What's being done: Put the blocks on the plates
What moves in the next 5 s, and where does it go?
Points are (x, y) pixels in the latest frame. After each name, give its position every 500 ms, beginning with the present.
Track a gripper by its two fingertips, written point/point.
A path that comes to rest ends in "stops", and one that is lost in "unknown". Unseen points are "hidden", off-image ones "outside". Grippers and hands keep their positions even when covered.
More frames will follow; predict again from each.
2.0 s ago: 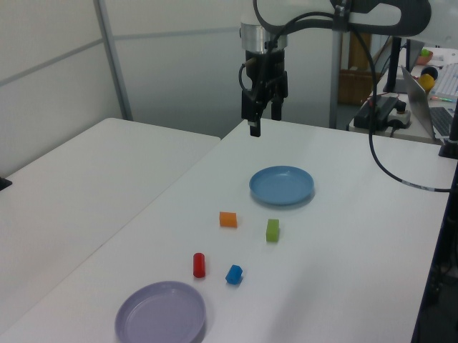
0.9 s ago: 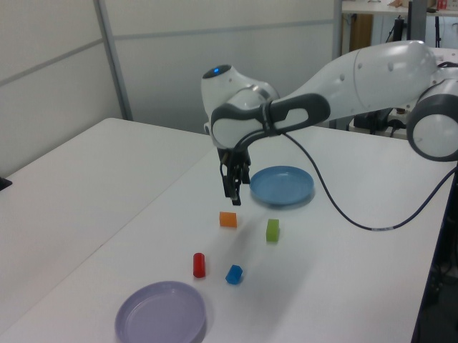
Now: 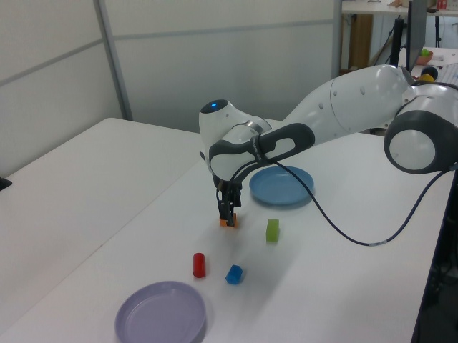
orange block: (228, 219) (228, 219) (236, 200) (270, 168) (280, 183) (286, 189) stops
green block: (273, 230) (273, 230) (273, 230) (273, 230) (273, 230) (273, 230) (273, 230) (273, 230) (273, 230) (273, 230) (274, 220)
gripper: (238, 207)/(232, 224) (235, 215)/(232, 225) (237, 197)/(234, 205) (282, 165)/(279, 171) (290, 183)/(286, 189) (289, 176)/(280, 190) (284, 181)/(259, 195) (291, 203)/(263, 217) (283, 207)/(270, 229) (275, 221)/(269, 244) (275, 215)/(270, 232)

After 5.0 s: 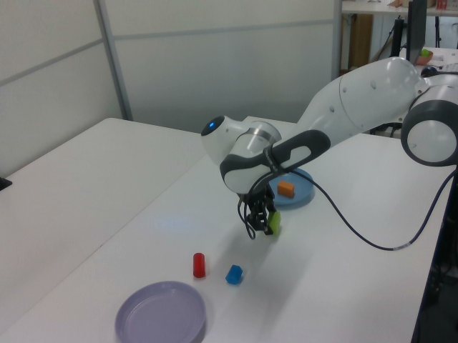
green block: (274, 223) (270, 177) (262, 178) (263, 184) (263, 186) (263, 186) (263, 186) hidden hidden hidden hidden
gripper: (275, 217)/(270, 234) (274, 174)/(264, 186) (262, 176)/(251, 186) (270, 171)/(254, 184) (240, 179)/(225, 195) (216, 205)/(203, 224) (212, 216)/(197, 236) (220, 232)/(207, 254) (212, 241)/(210, 266) (198, 254)/(198, 280) (199, 260)/(197, 278)

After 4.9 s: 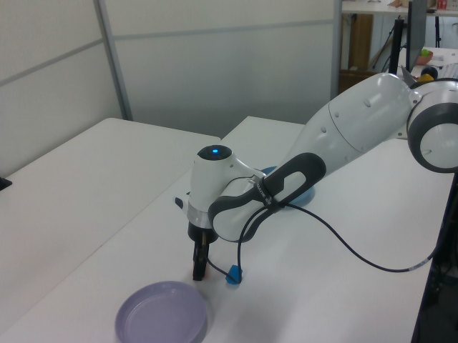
red cylinder block: (199, 265) (189, 254) (162, 284) (157, 317) (154, 326) stops
blue block: (234, 274) (234, 274) (234, 274) (234, 274) (234, 274) (234, 274) (234, 274) (230, 272) (211, 262) (189, 272) (172, 294)
gripper: (199, 260)/(198, 280) (191, 249)/(186, 266) (165, 276)/(155, 295) (158, 295)/(149, 318) (171, 284)/(159, 313) (228, 249)/(217, 275) (246, 251)/(234, 276) (241, 264)/(232, 289) (233, 268)/(228, 279) (187, 269)/(181, 281) (174, 295)/(167, 307)

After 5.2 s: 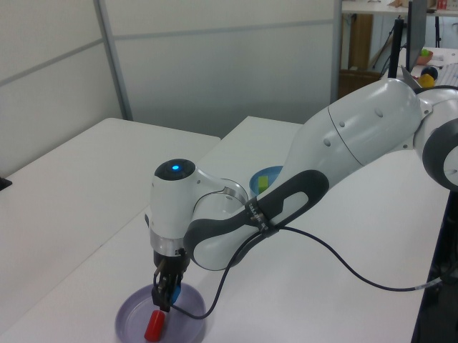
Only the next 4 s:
gripper: (175, 291)/(165, 309) (178, 279)/(162, 307) (223, 219)/(205, 246) (274, 158)/(253, 178) (288, 137)/(268, 153) (285, 140)/(264, 156) stops

